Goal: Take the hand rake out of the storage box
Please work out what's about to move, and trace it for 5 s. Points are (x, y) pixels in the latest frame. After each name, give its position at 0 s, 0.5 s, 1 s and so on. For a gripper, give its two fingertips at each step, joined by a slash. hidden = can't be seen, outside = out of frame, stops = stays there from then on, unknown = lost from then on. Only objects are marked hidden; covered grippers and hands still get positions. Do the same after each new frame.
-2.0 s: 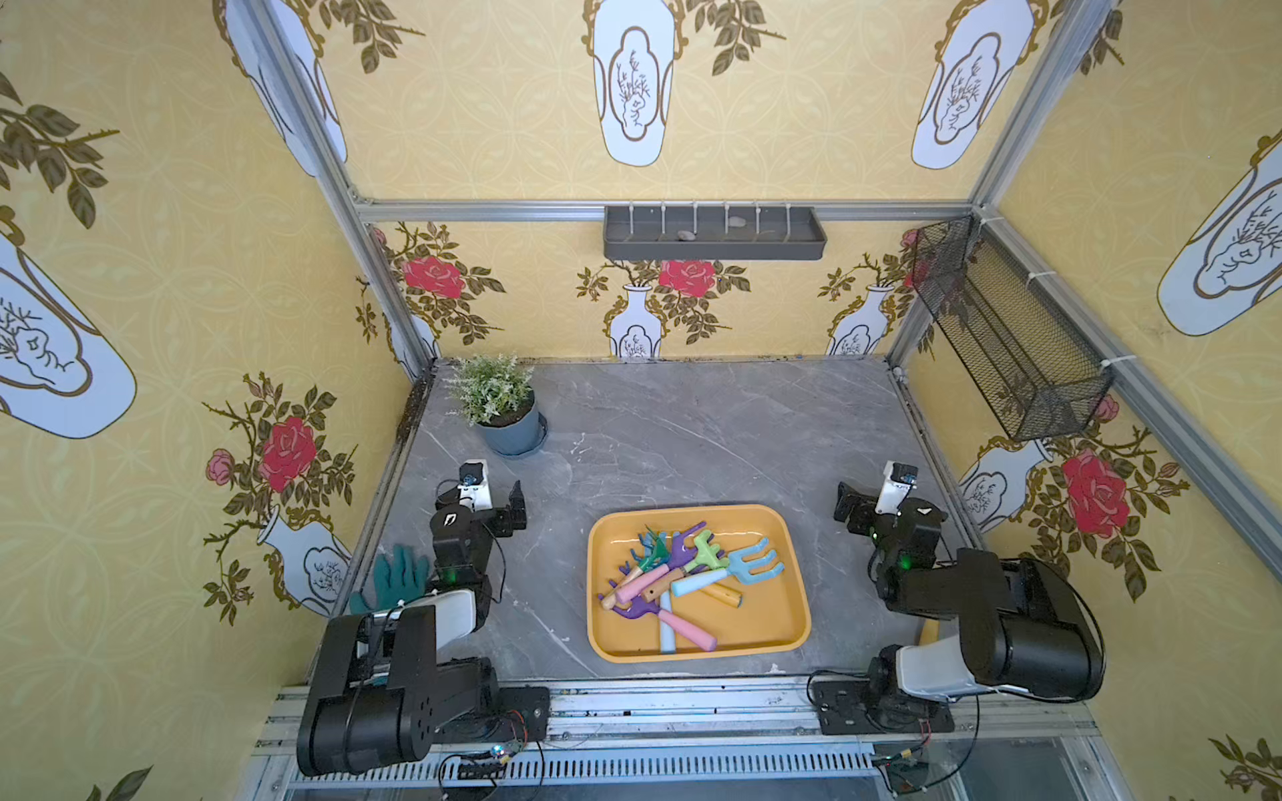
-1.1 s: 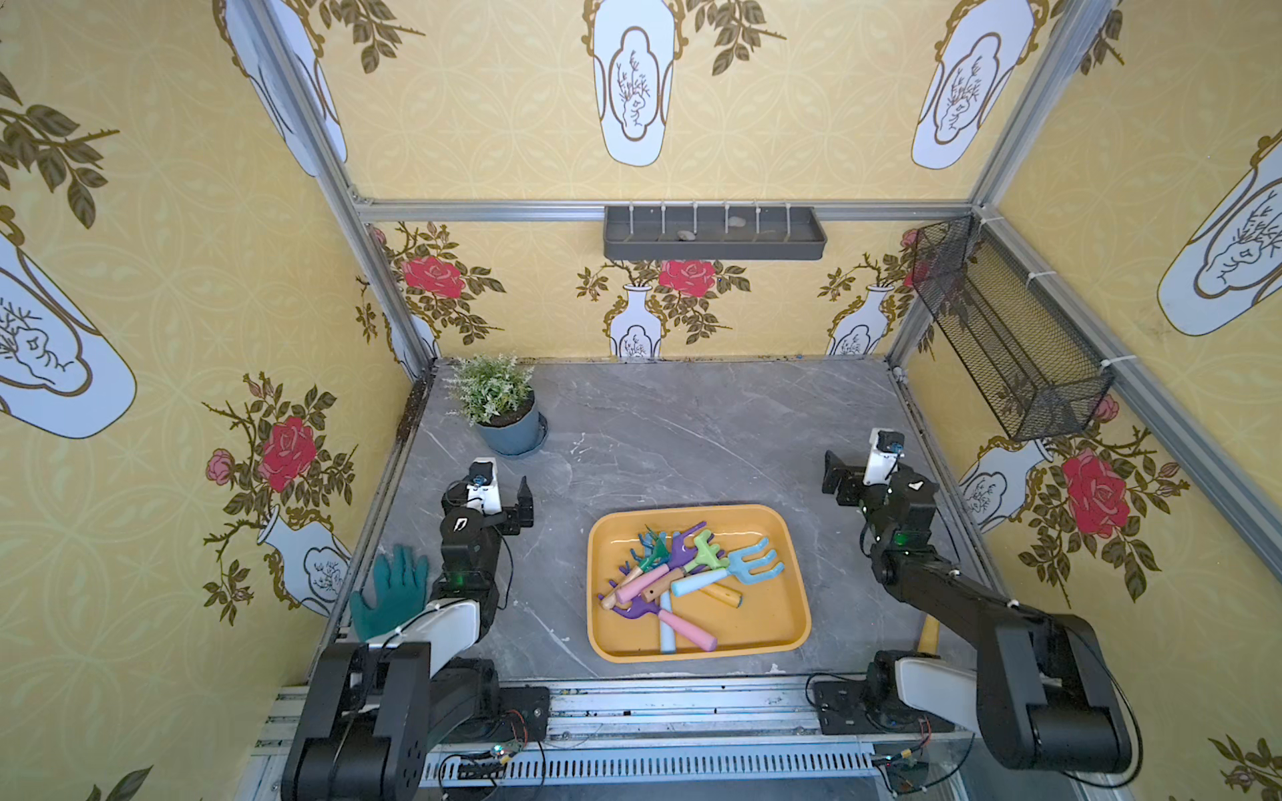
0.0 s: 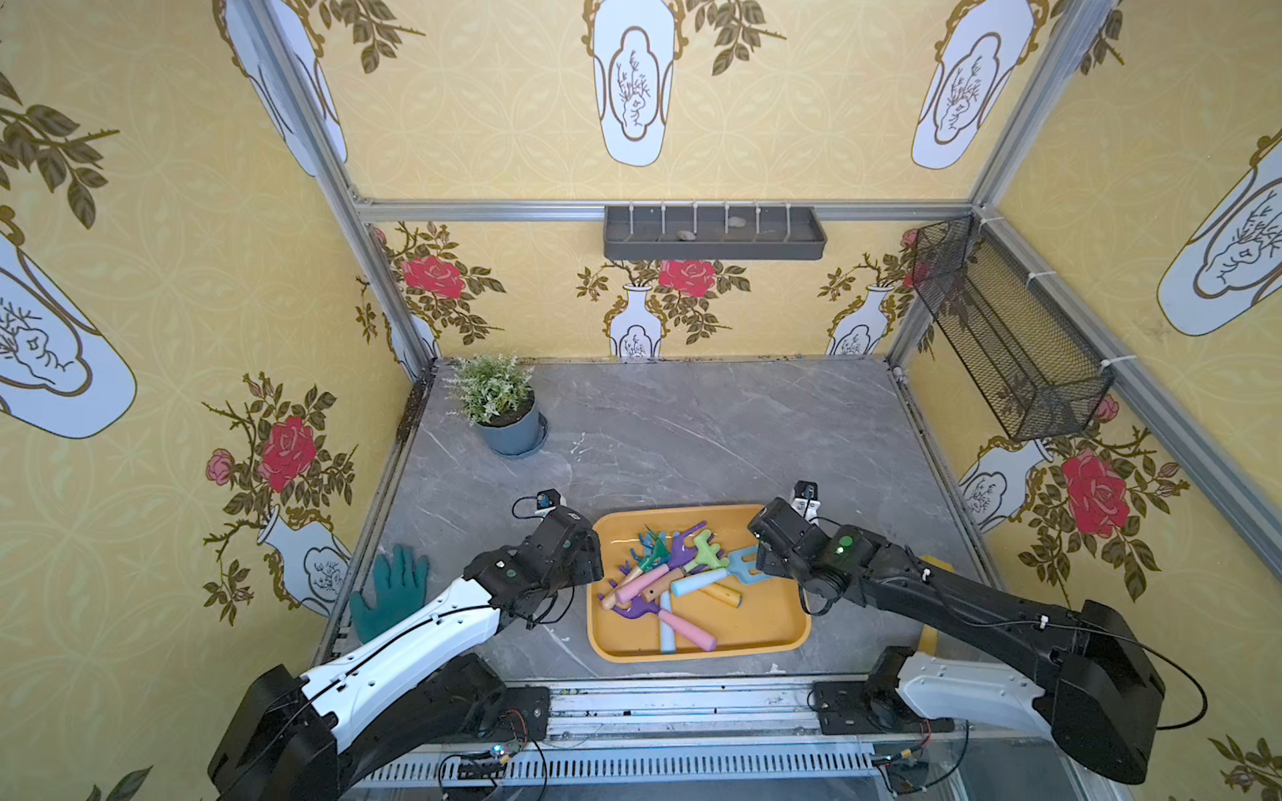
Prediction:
orange storage box: (697, 583) (695, 581) (677, 509) (690, 437) (693, 412) stops
light blue hand fork: (729, 569) (727, 567) (711, 505) (716, 434) (719, 407) (717, 409) (717, 409) (718, 407) (719, 403) (715, 392) (623, 474)
lime rake with wooden handle: (685, 567) (683, 565) (671, 501) (681, 425) (683, 405) stops
purple fork with pink handle: (665, 565) (663, 563) (653, 491) (664, 423) (667, 403) stops
purple claw rake with pink handle: (659, 613) (657, 611) (639, 531) (657, 457) (662, 432) (659, 431) stops
green rake with yellow handle: (687, 571) (685, 569) (671, 503) (682, 433) (685, 409) stops
blue rake with wooden handle: (639, 571) (637, 569) (627, 495) (644, 424) (646, 404) stops
left gripper: (587, 557)/(599, 553) (589, 545)/(599, 543) (589, 497)/(599, 497) (604, 422)/(613, 421) (619, 389)/(629, 382) (665, 402)/(677, 385) (689, 417)/(708, 401) (694, 426)/(710, 412) (697, 423)/(706, 414) (691, 419)/(699, 413) (613, 499)/(624, 498)
right gripper: (751, 527)/(767, 531) (767, 533)/(779, 533) (755, 489)/(767, 489) (759, 417)/(769, 417) (758, 388)/(768, 386) (755, 394)/(769, 383) (764, 421)/(781, 409) (764, 430)/(782, 418) (765, 432)/(783, 420) (769, 433)/(787, 423) (767, 451)/(787, 439)

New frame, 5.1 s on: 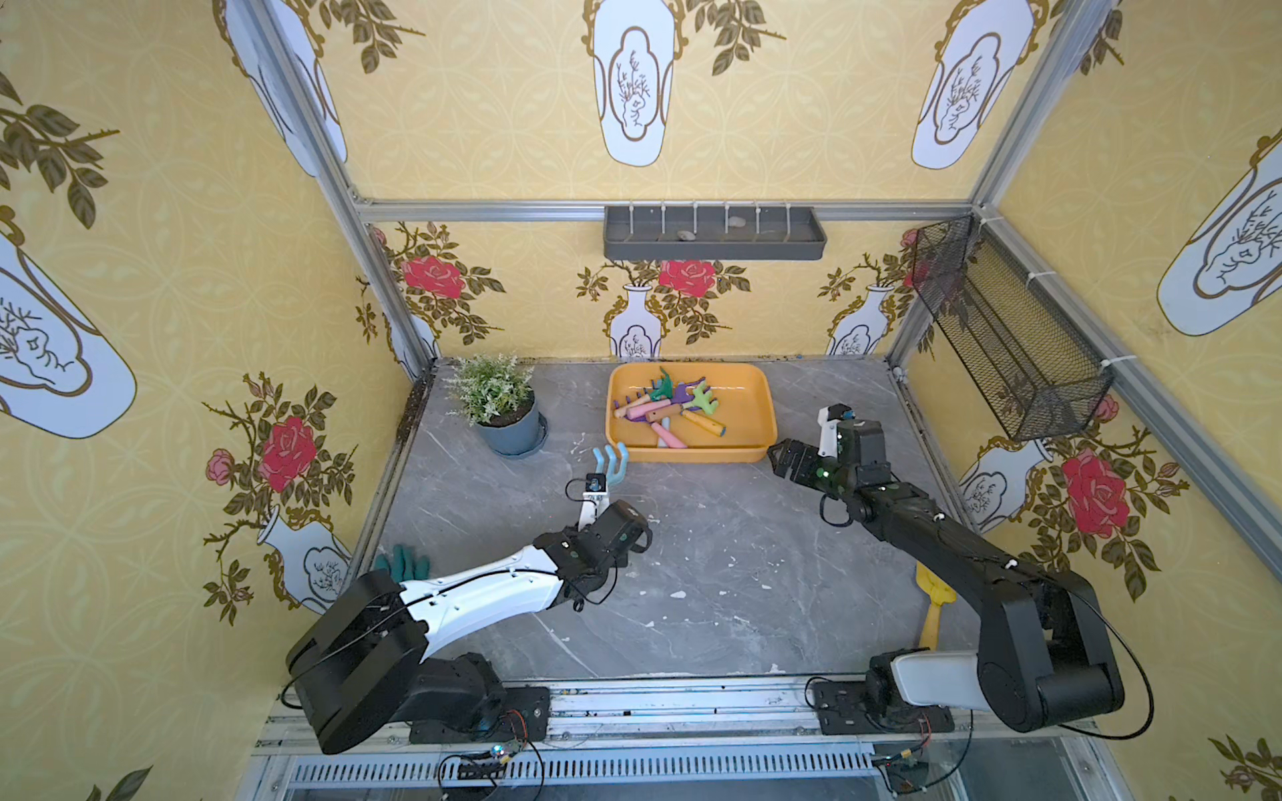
light blue hand fork: (605, 491) (596, 506) (590, 516) (589, 519) (591, 519) (595, 518) (597, 509) stops
left gripper: (597, 515)/(609, 515) (588, 529)/(600, 529) (583, 535)/(596, 535) (584, 532)/(598, 532) (587, 531)/(601, 531) (589, 530)/(603, 530) (591, 521)/(605, 521) (591, 520)/(605, 520) (593, 514)/(610, 514) (600, 489)/(628, 488) (627, 425)/(653, 422)
right gripper: (767, 455)/(787, 443) (770, 456)/(789, 444) (769, 448)/(786, 436) (765, 430)/(780, 416) (759, 415)/(771, 400) (755, 403)/(765, 392) (753, 403)/(763, 393) (744, 409)/(758, 397) (750, 417)/(766, 403) (759, 428)/(775, 414) (763, 440)/(781, 427)

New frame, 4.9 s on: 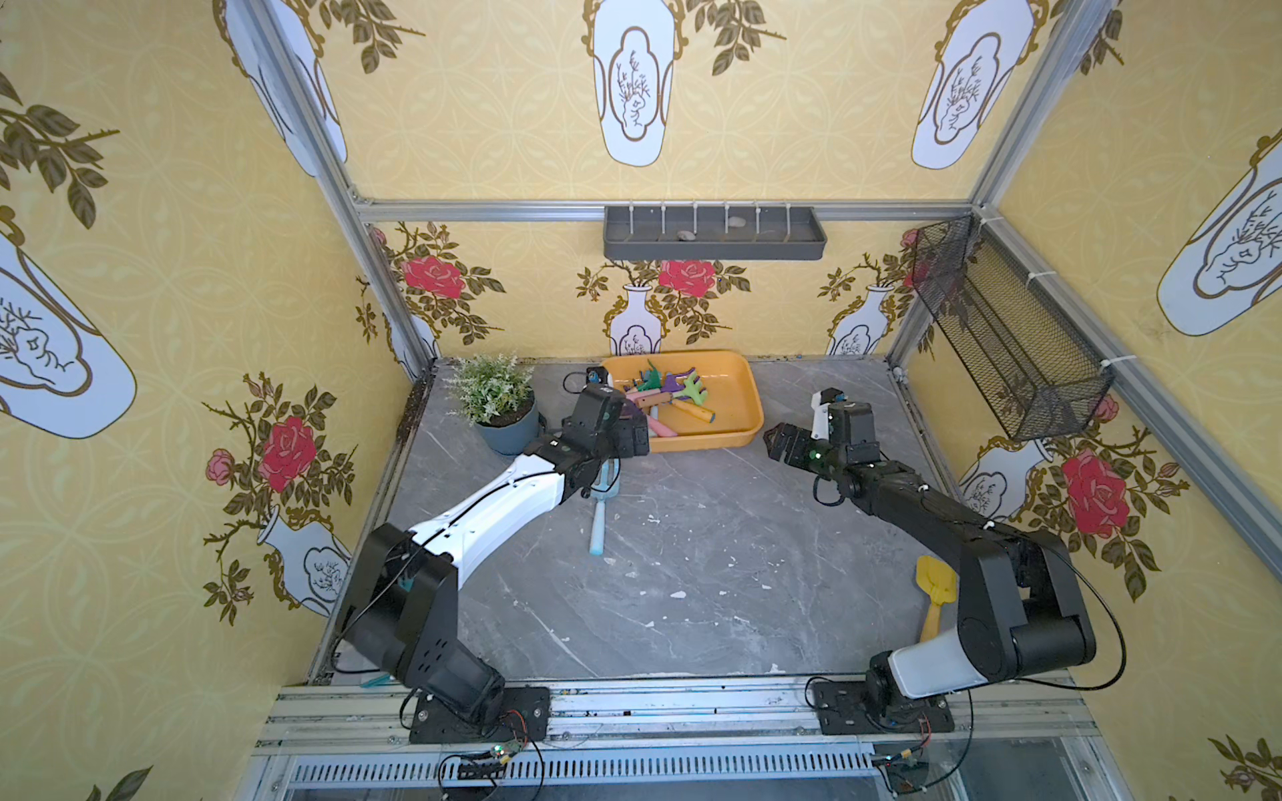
lime rake with wooden handle: (675, 396) (675, 396) (675, 396) (675, 396) (675, 394) (675, 394) (675, 394) (675, 391) (675, 383) (659, 374) (657, 413)
left gripper: (621, 431)/(647, 427) (645, 411)/(669, 409) (647, 413)/(671, 411) (649, 398)/(671, 396) (653, 400)/(667, 407) (654, 400)/(667, 407) (657, 400)/(668, 406) (659, 398)/(669, 404) (659, 394)/(669, 400) (647, 394)/(659, 398) (645, 435)/(657, 437)
right gripper: (763, 439)/(781, 425) (763, 445)/(781, 433) (763, 447)/(781, 435) (763, 449)/(781, 437) (761, 453)/(779, 441) (761, 453)/(779, 441) (761, 453)/(779, 441) (762, 453)/(780, 441) (765, 454)/(782, 442) (771, 453)/(791, 441) (767, 473)/(787, 463)

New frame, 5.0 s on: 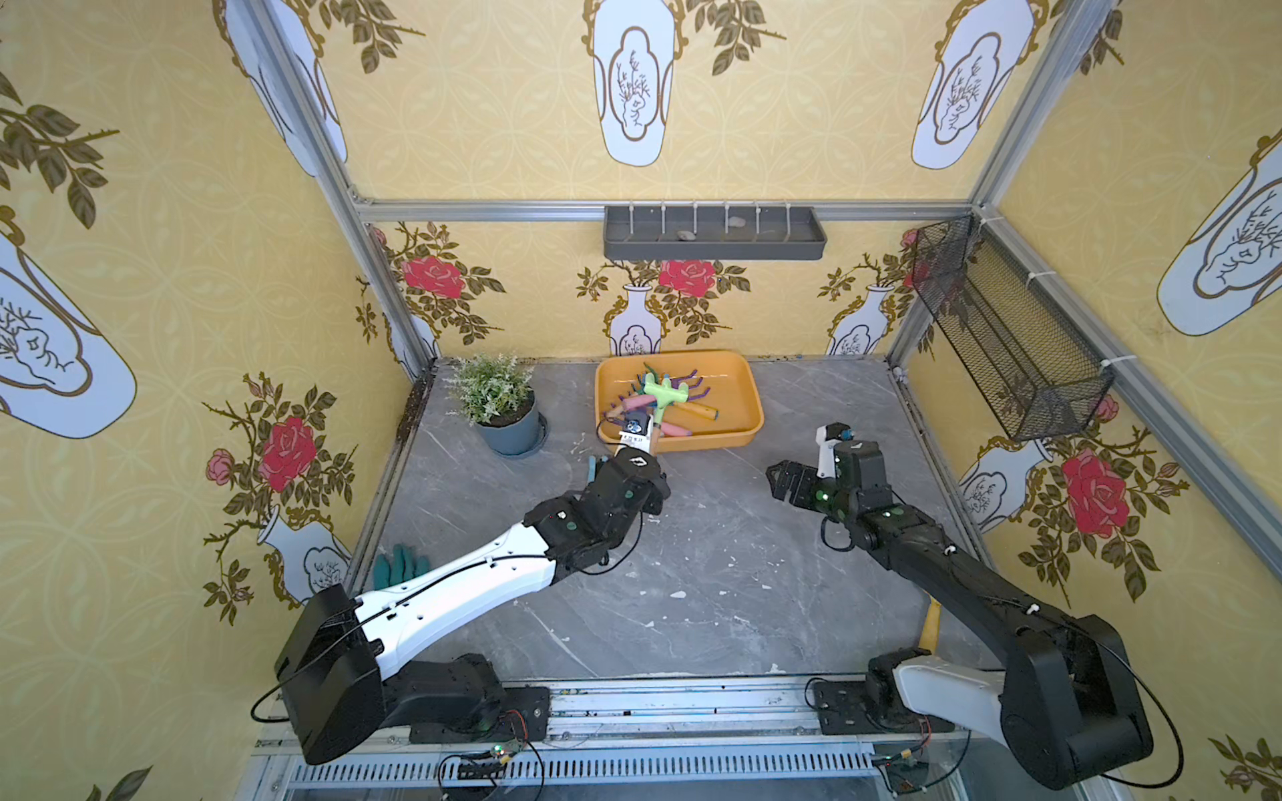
lime rake with wooden handle: (657, 413) (653, 497) stops
left gripper: (645, 435)/(657, 437) (645, 521)/(657, 521) (645, 523)/(657, 523) (646, 517)/(660, 517) (632, 512)/(654, 511) (586, 511)/(612, 502) (554, 527)/(579, 520) stops
right gripper: (767, 473)/(787, 463) (777, 485)/(797, 477) (775, 487)/(795, 479) (773, 489)/(793, 481) (761, 485)/(780, 476) (708, 455)/(726, 443) (667, 409)/(685, 400) (683, 390)/(696, 381) (699, 389)/(706, 380) (703, 386)/(708, 379) (712, 376)/(716, 370)

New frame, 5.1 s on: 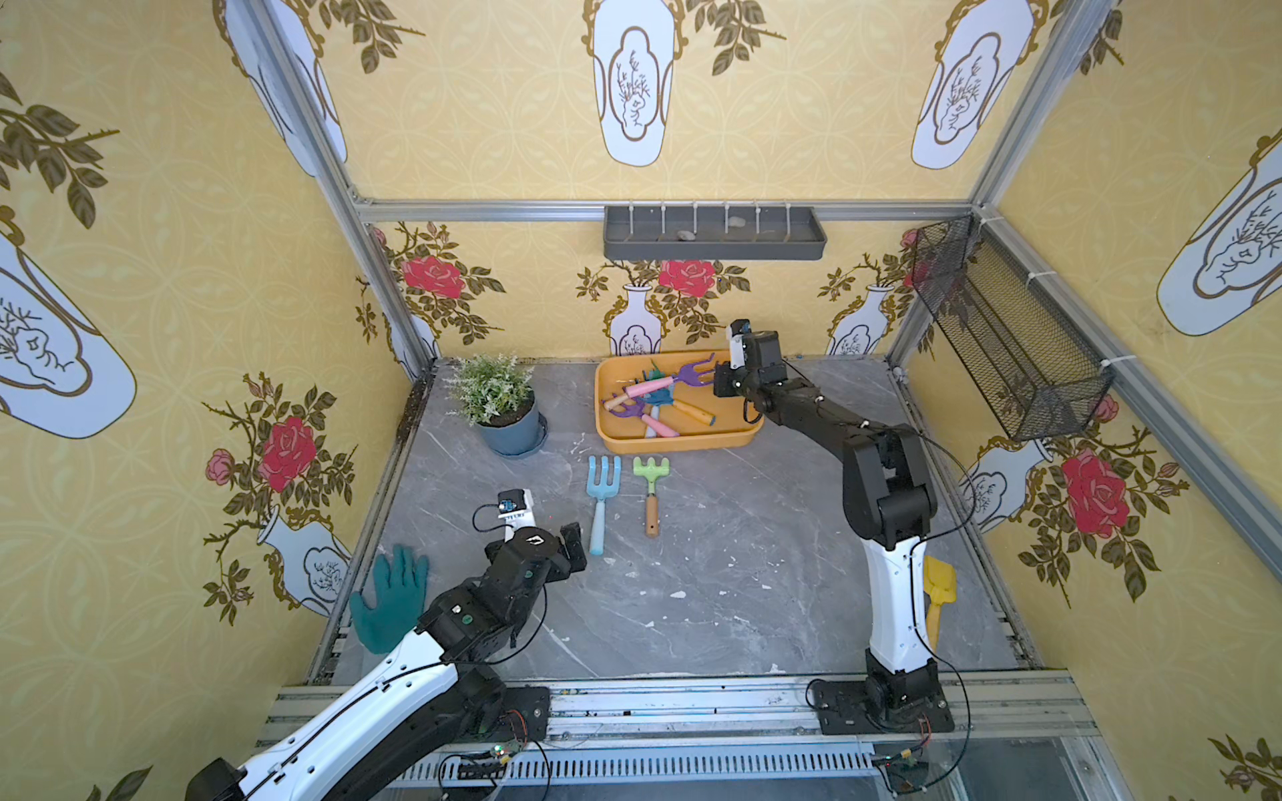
purple fork with pink handle: (673, 378) (677, 438) (680, 502) (691, 535) (695, 539) (695, 539) (695, 539) (693, 540) (693, 530) (693, 508) (693, 498)
left gripper: (553, 529)/(577, 523) (555, 528)/(588, 524) (557, 527)/(600, 526) (560, 529)/(605, 531) (560, 531)/(604, 533) (559, 533)/(603, 535) (554, 537)/(598, 537) (549, 541)/(592, 539) stops
right gripper: (713, 374)/(717, 368) (716, 422)/(721, 417) (717, 472)/(723, 468) (713, 493)/(721, 491) (706, 491)/(723, 497) (697, 485)/(725, 497) (675, 532)/(700, 528) (662, 542)/(694, 547) (683, 532)/(701, 532) (686, 515)/(703, 515) (683, 490)/(703, 488)

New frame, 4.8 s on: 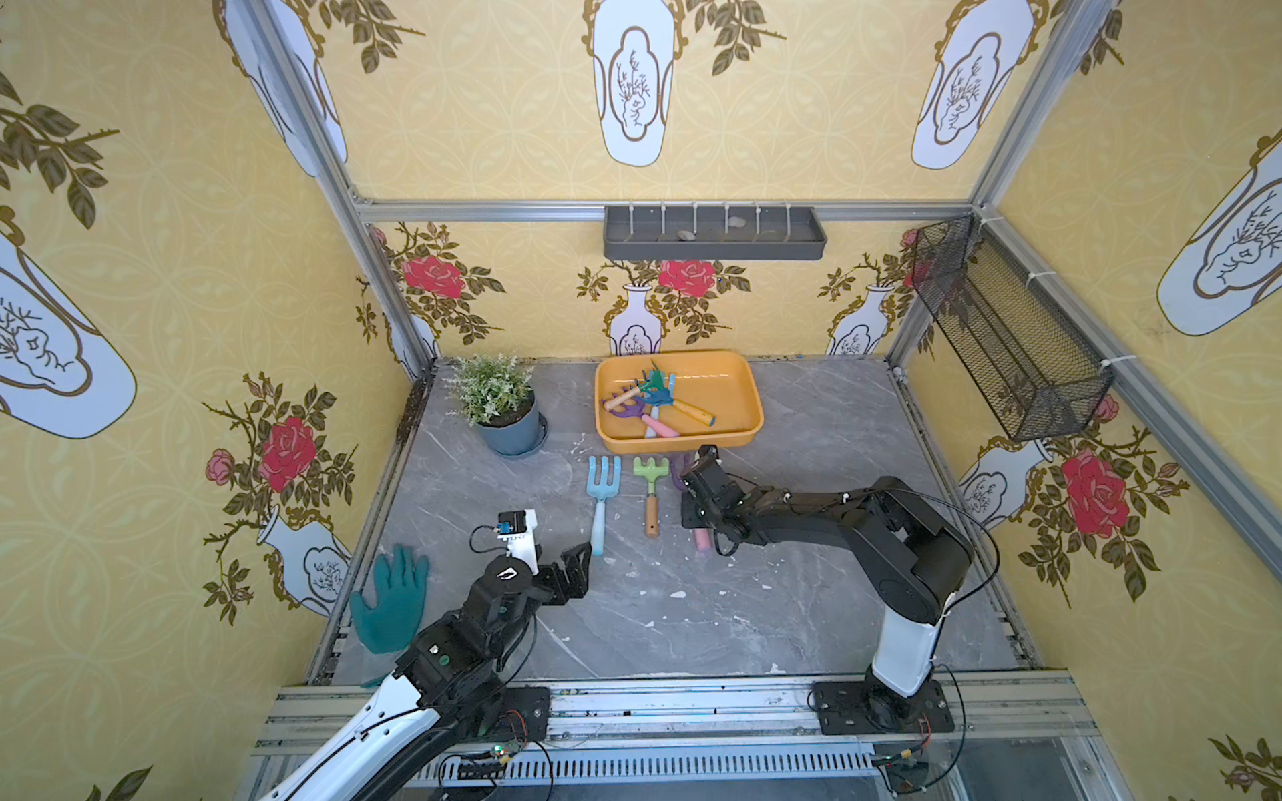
green rake with yellow handle: (675, 398) (675, 398) (675, 398) (675, 398) (675, 398) (680, 395) (688, 396) (695, 396) stops
right gripper: (685, 509)/(705, 509) (679, 452)/(698, 448) (673, 394)/(691, 386) (656, 378)/(673, 390) (651, 373)/(666, 390) (664, 374)/(675, 392) (668, 377)/(679, 395) (673, 382)/(683, 399) (686, 385)/(693, 400) stops

